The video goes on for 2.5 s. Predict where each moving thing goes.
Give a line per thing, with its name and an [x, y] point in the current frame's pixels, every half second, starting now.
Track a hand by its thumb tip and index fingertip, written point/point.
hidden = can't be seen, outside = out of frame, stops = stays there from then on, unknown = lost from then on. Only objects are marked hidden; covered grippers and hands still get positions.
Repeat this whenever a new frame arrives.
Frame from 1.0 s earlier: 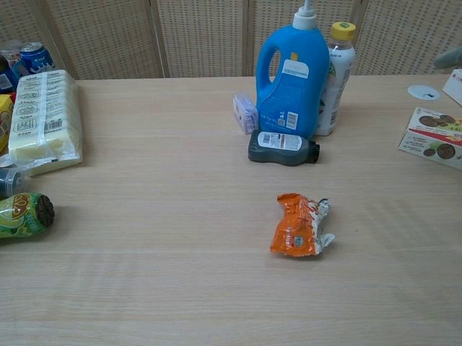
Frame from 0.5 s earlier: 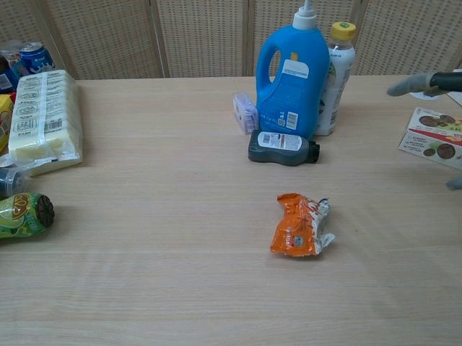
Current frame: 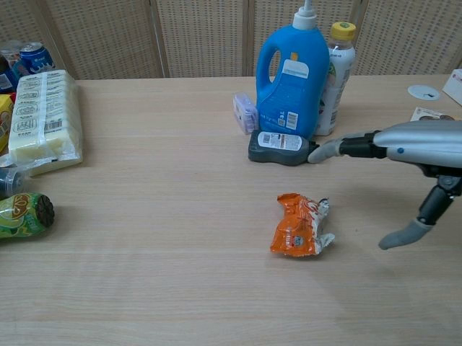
orange snack packet: [300, 226] [300, 226] [300, 226] [300, 226] [310, 206] [337, 157]
five-fingered robot hand: [380, 246]/[309, 160] [327, 251]/[266, 177] [322, 259]/[262, 187] [316, 264]/[264, 200] [316, 242]/[278, 191] [327, 186]/[305, 141]

